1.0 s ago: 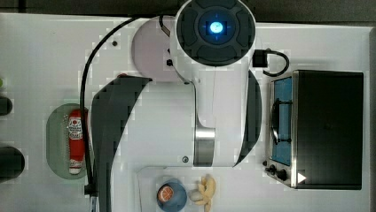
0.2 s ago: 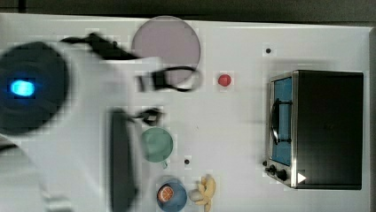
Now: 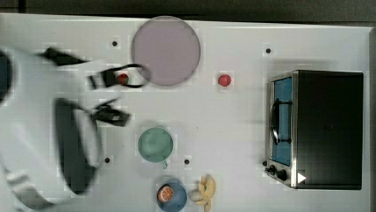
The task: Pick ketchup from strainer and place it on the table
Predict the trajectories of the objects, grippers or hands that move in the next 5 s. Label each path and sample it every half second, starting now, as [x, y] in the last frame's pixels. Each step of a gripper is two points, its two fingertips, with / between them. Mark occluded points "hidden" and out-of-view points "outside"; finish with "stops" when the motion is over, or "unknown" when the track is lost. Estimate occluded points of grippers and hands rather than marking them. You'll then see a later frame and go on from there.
red ketchup bottle: hidden [79, 139] [79, 139] [79, 139] [79, 139] [77, 137] [68, 131] [59, 117] [129, 82] hidden [206, 95]
gripper: [119, 116]/[83, 101] [63, 143]/[29, 142] [58, 137]/[27, 139] [85, 139]/[59, 141] [91, 137]/[67, 137] [87, 138]/[69, 138] [64, 136]/[44, 133] [57, 122]/[33, 119] [134, 94]/[113, 87] [218, 91]/[199, 81] [220, 102]/[202, 94]

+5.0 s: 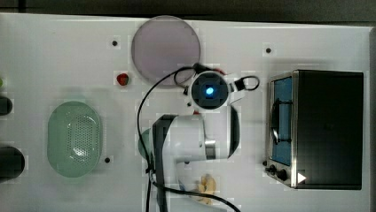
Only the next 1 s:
red ketchup bottle: [206, 95] hidden [197, 115]
gripper: [218, 105]/[200, 97] [206, 126]/[188, 119] [210, 126]/[186, 117]

